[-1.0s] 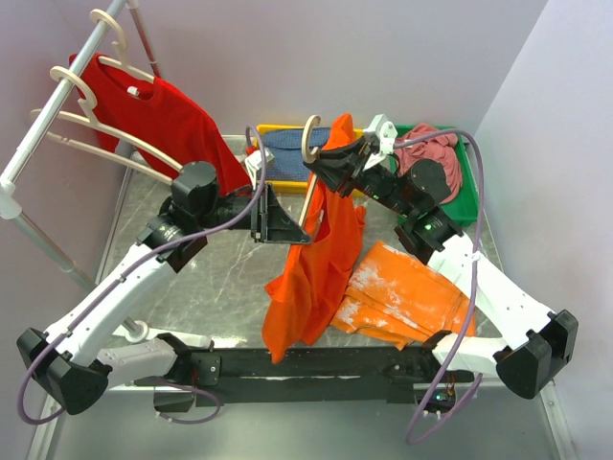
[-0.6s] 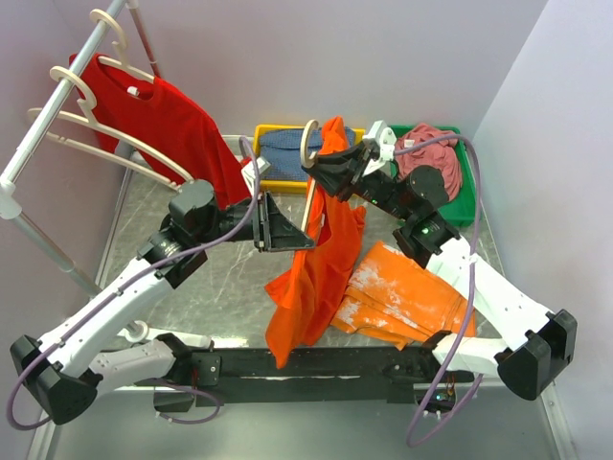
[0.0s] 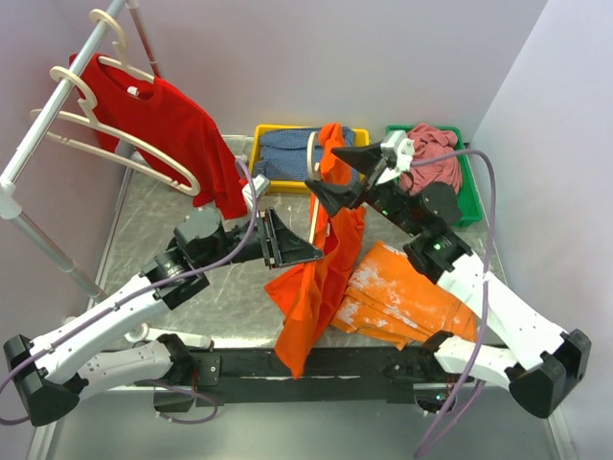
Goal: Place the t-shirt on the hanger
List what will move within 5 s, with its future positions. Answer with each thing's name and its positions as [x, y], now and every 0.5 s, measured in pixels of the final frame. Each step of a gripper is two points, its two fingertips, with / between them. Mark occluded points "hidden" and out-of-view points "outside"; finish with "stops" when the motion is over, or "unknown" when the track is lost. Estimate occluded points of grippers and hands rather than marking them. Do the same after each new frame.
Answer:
plain orange t-shirt: [318, 257] [319, 263] [324, 271] [313, 261] [308, 248] [301, 239] [288, 235] [271, 222] [257, 205] [245, 192] [226, 183]
cream hanger in orange t-shirt: [315, 209] [321, 219] [317, 226] [303, 211] [296, 193] [290, 179] [271, 172] [238, 161] [213, 141] [196, 124] [170, 110]
robot's left gripper: [322, 253]/[323, 252] [332, 261]/[334, 259] [338, 270]/[341, 268] [333, 247]/[335, 245] [337, 230]/[340, 228] [354, 221]/[359, 219] [340, 208]/[346, 205] [309, 182]/[314, 178] [281, 149]/[285, 143] [274, 127]/[278, 121] [247, 107]/[249, 100]
robot's right gripper: [306, 178]/[331, 149] [353, 180]/[384, 161] [355, 153]/[388, 154] [313, 176]/[344, 176] [284, 224]/[305, 217] [257, 273]/[268, 257] [246, 298]/[252, 276] [237, 298]/[244, 278] [243, 281]/[253, 264] [254, 277]/[264, 262] [257, 278]/[267, 262]

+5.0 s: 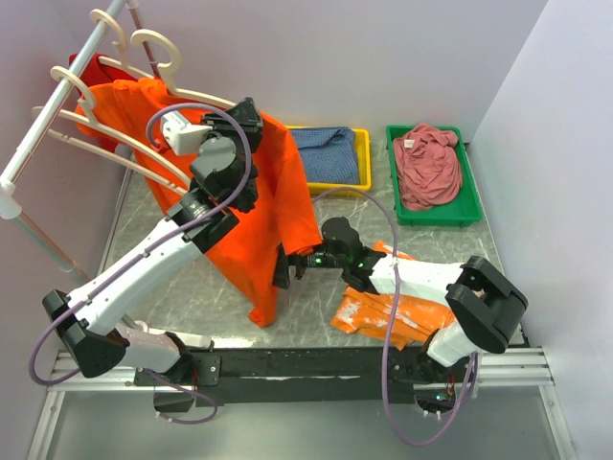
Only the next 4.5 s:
plain orange t-shirt: [225, 182] [200, 174] [187, 170] [182, 170] [180, 173] [178, 176] stops
cream hanger in orange t-shirt: [168, 109] [144, 105] [122, 99] [112, 100] [114, 104] [112, 107] [113, 109] stops
red t-shirt: [168, 132] [167, 132] [164, 130] [159, 129] stops
robot's left gripper: [245, 106]/[248, 99] [220, 100]/[221, 93] [199, 94]/[199, 87] [183, 94]/[182, 86] [187, 103]/[186, 96] [192, 117]/[188, 82] [205, 130]/[208, 95] [219, 146]/[229, 113] [270, 165]/[299, 151] [299, 233]/[331, 235]
robot's right gripper: [257, 278]/[268, 262] [259, 278]/[270, 262] [262, 278]/[273, 263] [263, 279]/[275, 264] [263, 279]/[275, 265] [263, 279]/[275, 265] [263, 278]/[274, 263] [268, 270]/[278, 253] [309, 233]/[333, 224] [350, 230]/[379, 234]

